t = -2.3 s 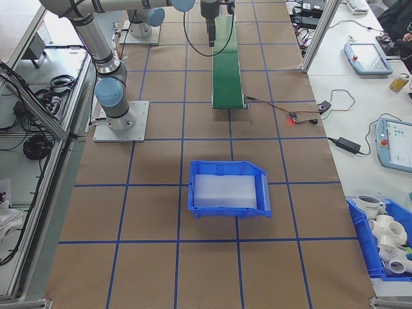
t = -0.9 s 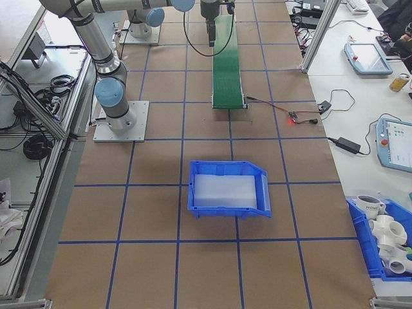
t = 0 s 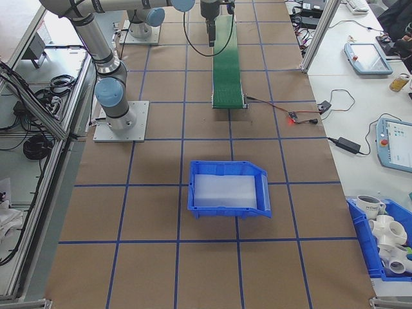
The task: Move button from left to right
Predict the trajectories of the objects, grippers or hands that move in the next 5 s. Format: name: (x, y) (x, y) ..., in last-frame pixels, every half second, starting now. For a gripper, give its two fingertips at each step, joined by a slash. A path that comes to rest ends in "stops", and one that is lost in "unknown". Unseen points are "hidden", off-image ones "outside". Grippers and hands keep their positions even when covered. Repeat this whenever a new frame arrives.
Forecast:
green push button: hidden hidden hidden hidden hidden hidden (225, 12) (224, 13) (223, 15) (222, 18) (222, 23)

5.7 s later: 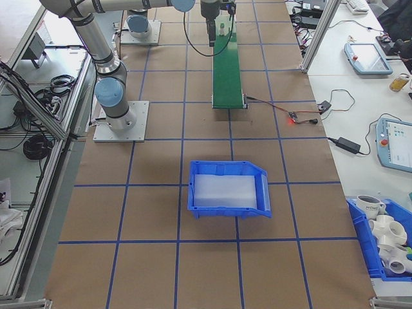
green push button: (222, 30) hidden hidden hidden hidden hidden (224, 65) (224, 69) (224, 77) (224, 84) (224, 89)
left gripper: (212, 46)/(212, 42) (220, 63)/(220, 59) (229, 80)/(228, 75) (232, 88)/(232, 83) (232, 89)/(232, 83) (232, 90)/(232, 84) (232, 90)/(231, 84) (231, 90)/(231, 84) (231, 90)/(230, 84) (230, 90)/(229, 84) (228, 94)/(227, 90)

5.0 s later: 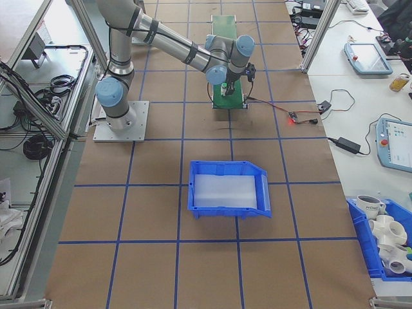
green push button: (224, 89) (227, 90) (231, 91) (233, 99) (231, 124) (230, 149) (229, 170) (228, 186) stops
left gripper: (228, 95)/(227, 90) (231, 95)/(230, 91) (234, 96)/(232, 92) (236, 104)/(234, 100) (234, 129)/(231, 125) (233, 154)/(228, 150) (232, 174)/(226, 170) (232, 190)/(225, 187) (236, 187)/(220, 181) (233, 144)/(221, 136) (229, 102)/(222, 91)

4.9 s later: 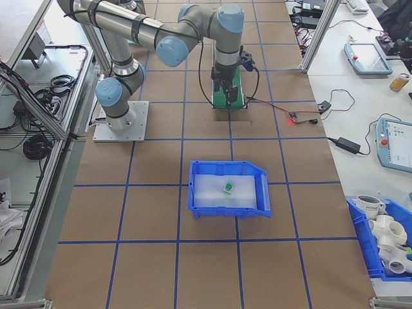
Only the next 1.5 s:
left gripper: (230, 105)/(223, 94) (225, 86)/(220, 77) (220, 66)/(217, 59) (216, 53)/(216, 47)

